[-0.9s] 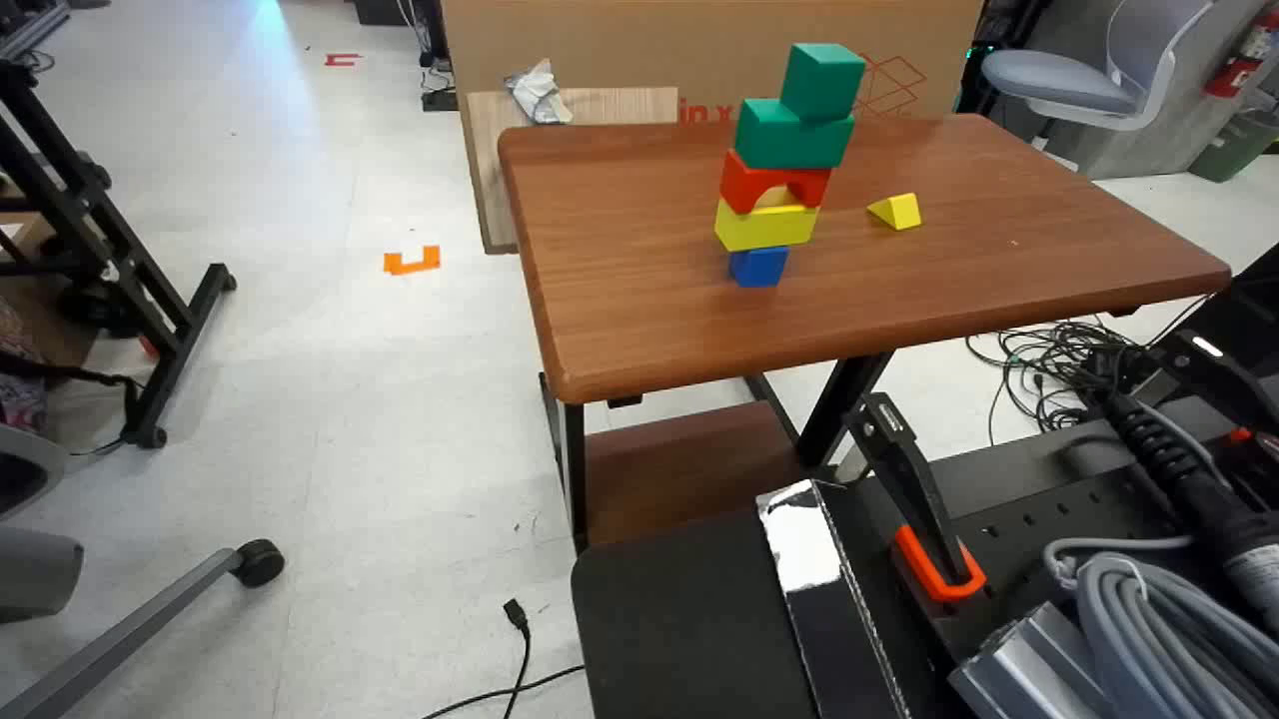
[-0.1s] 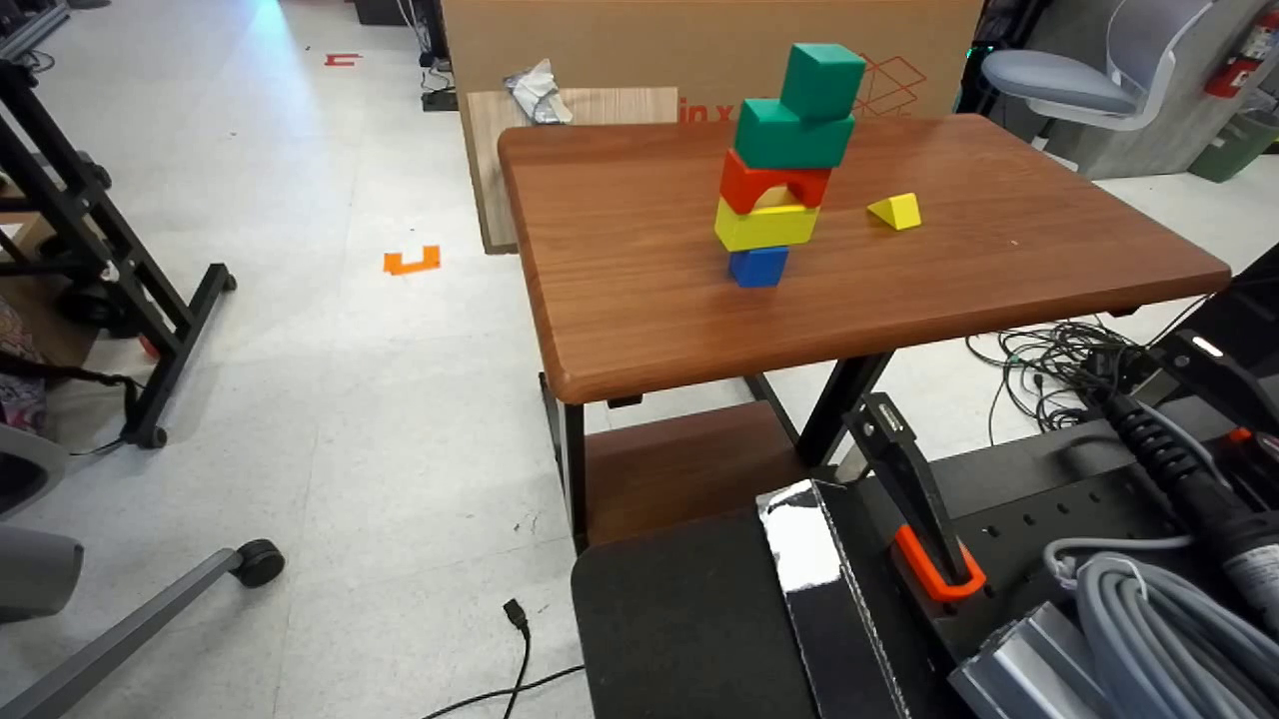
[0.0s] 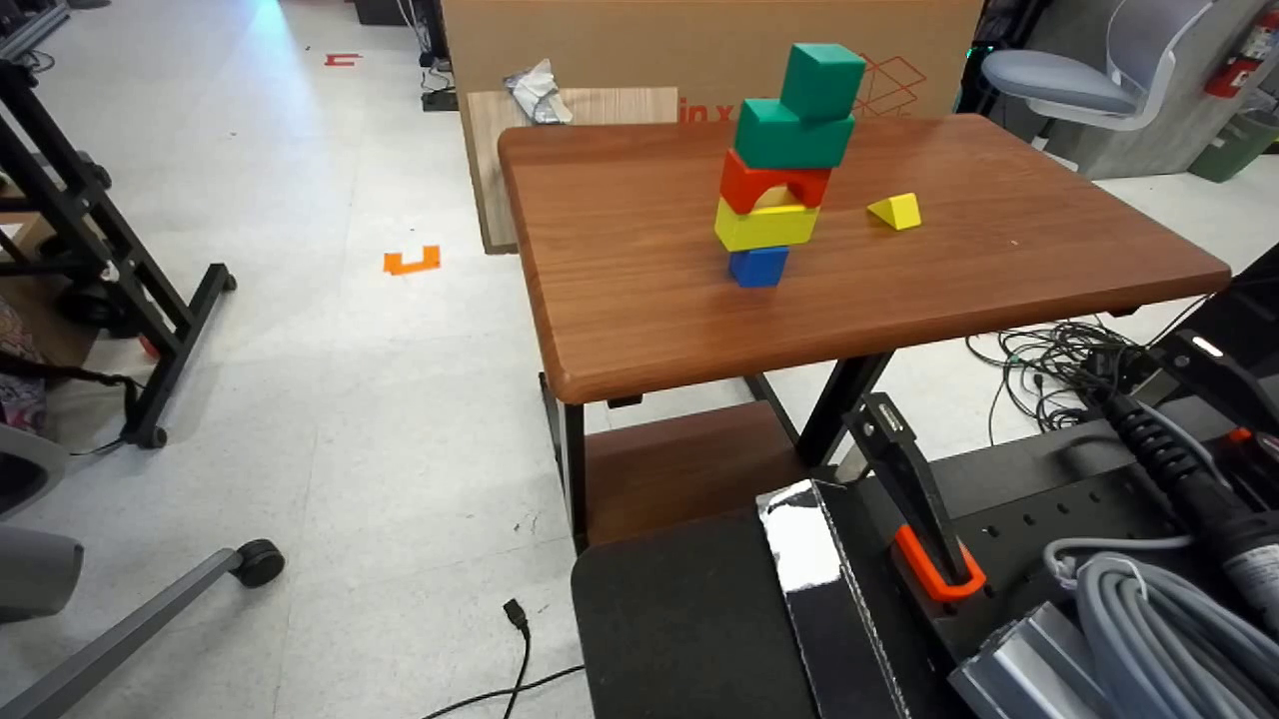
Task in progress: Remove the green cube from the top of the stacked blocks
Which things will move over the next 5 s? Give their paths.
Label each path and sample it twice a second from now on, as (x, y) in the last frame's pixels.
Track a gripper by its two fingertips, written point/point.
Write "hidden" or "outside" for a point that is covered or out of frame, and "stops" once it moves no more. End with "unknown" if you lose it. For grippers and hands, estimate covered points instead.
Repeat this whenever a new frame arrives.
green cube: (823, 82) (823, 82) (823, 82) (823, 82) (823, 82) (823, 82) (823, 82) (861, 74) (924, 61) (986, 48) (989, 116)
black robot gripper: outside outside outside outside (769, 6)/(911, 12) (770, 27)/(903, 26) (771, 62)/(889, 49) (816, 67)/(914, 51) (889, 51)/(965, 39) (963, 35)/(1016, 28) (972, 107)/(1013, 99)

